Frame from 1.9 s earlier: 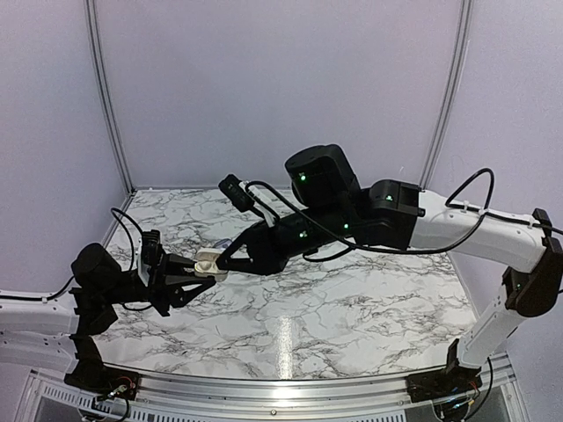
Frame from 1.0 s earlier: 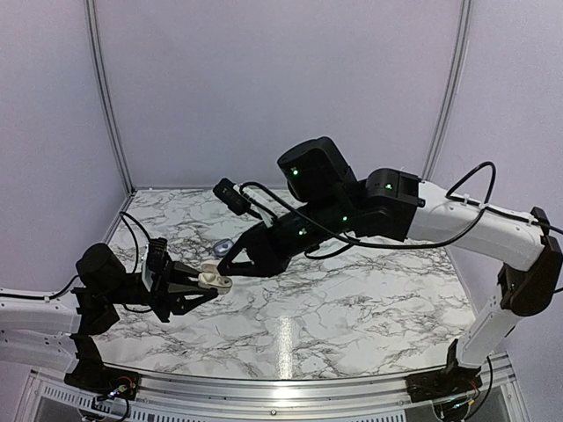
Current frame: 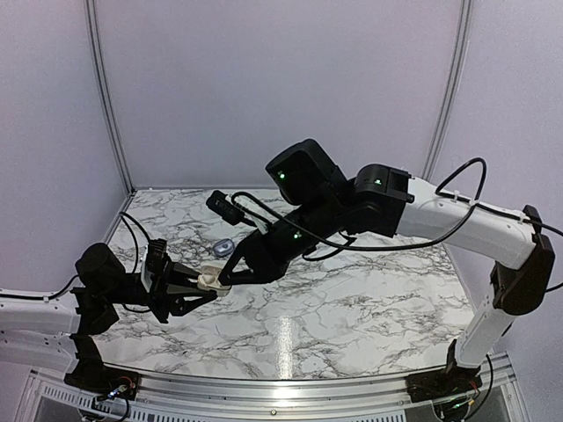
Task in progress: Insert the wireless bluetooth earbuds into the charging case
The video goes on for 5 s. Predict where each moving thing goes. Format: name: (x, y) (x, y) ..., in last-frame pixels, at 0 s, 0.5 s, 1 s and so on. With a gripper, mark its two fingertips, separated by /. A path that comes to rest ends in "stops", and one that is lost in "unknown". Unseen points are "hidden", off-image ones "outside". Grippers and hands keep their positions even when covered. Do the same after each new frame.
robot's right gripper: (221, 280)/(225, 276) (222, 283)/(227, 277) (222, 279)/(229, 272) (222, 265)/(227, 259) (222, 275)/(225, 270) (229, 279)/(231, 276) (231, 284)/(234, 278) (224, 261)/(228, 253) (222, 267)/(227, 260) (223, 272)/(227, 264) (231, 269)/(236, 261)

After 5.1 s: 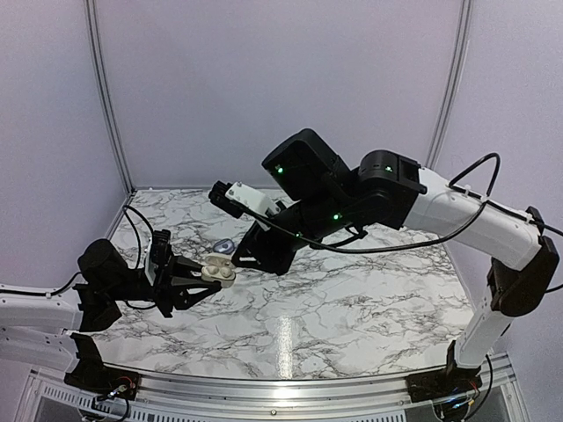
white charging case: (219, 271) (218, 271) (218, 271) (218, 270) (218, 270) (219, 270) (223, 268) (229, 253) (241, 243) (249, 251) (253, 257)
robot's left gripper: (221, 275)/(219, 285) (220, 275)/(219, 285) (220, 275)/(219, 286) (220, 274)/(219, 285) (219, 274)/(218, 284) (219, 273)/(218, 284) (224, 270)/(223, 279) (225, 261)/(226, 268) (236, 248)/(240, 250) (246, 258)/(251, 257) (248, 262)/(255, 260)
robot's right gripper: (235, 261)/(240, 254) (227, 276)/(231, 267) (223, 274)/(227, 266) (224, 279)/(230, 268) (223, 262)/(229, 250) (236, 233)/(243, 224) (221, 256)/(227, 245) (258, 248)/(268, 234) (287, 245)/(310, 216) (301, 241)/(329, 217) (307, 235)/(335, 221)

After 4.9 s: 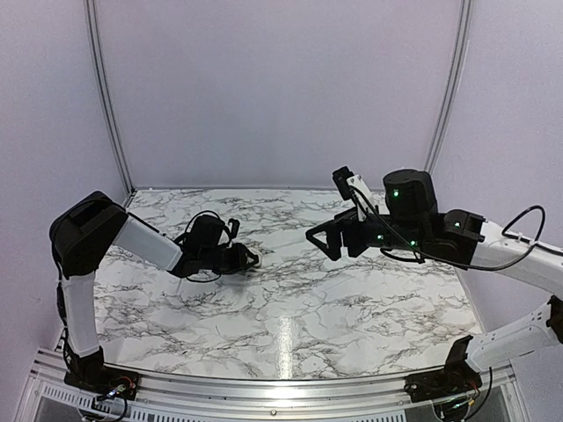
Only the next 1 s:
robot's left gripper: (249, 262)/(255, 260) (234, 257)/(259, 249) (196, 209)/(224, 204)
robot's right gripper: (308, 235)/(335, 220) (310, 235)/(337, 227) (324, 239)/(351, 235)

